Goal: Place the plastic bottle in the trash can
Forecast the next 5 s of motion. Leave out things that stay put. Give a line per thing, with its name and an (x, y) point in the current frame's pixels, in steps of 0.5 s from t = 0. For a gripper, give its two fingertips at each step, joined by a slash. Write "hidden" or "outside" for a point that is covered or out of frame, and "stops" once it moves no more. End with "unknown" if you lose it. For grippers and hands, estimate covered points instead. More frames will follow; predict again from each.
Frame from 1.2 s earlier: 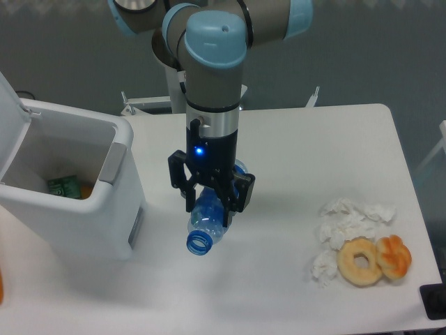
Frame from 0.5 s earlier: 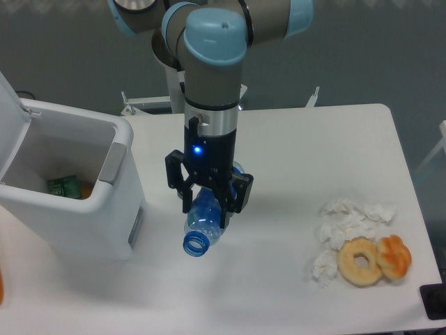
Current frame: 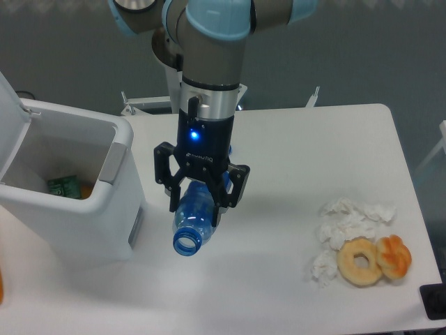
blue plastic bottle: (199, 208) (183, 195) (148, 157) (102, 130) (60, 121) (41, 131) (36, 139) (34, 143) (33, 149) (63, 181) (72, 195)
gripper: (213, 222)/(176, 209) (203, 218)/(161, 204) (168, 171)/(122, 155) (105, 131)/(61, 109) (67, 130)/(26, 106) (45, 146)/(7, 118) (43, 157)/(5, 128) (44, 163)/(6, 133) (45, 166)/(7, 135) (49, 170)/(6, 135) (61, 170)/(13, 134)

